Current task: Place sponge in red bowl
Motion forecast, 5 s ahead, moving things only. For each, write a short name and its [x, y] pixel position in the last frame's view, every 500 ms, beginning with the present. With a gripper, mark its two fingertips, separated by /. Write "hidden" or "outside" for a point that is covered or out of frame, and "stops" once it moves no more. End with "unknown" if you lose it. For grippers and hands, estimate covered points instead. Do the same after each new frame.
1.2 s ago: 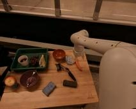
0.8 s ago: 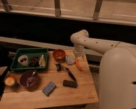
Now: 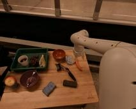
robot's right gripper: [74, 62]/[84, 59] [74, 62]/[84, 59] [74, 62]/[84, 59] [72, 62]/[82, 58] [64, 66]/[73, 62] [55, 72]/[65, 68] [52, 77]/[63, 71] [50, 84]/[60, 78] [48, 91]/[58, 84] [50, 88]/[60, 81] [49, 88]/[58, 82]

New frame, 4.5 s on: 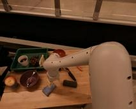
blue sponge: [49, 89] [49, 89] [49, 90] [49, 89] [51, 86] [56, 75] [60, 61] [60, 58] [61, 49] [58, 47] [57, 49]
robot's right gripper: [50, 88]/[60, 81] [49, 88]/[58, 82] [50, 88]/[55, 85] [53, 86]/[53, 85] [55, 82]/[56, 82] [60, 72]/[61, 72] [65, 58]/[66, 57] [66, 55]/[67, 55] [67, 48]/[67, 47] [63, 46]/[64, 46] [59, 48]/[65, 48]

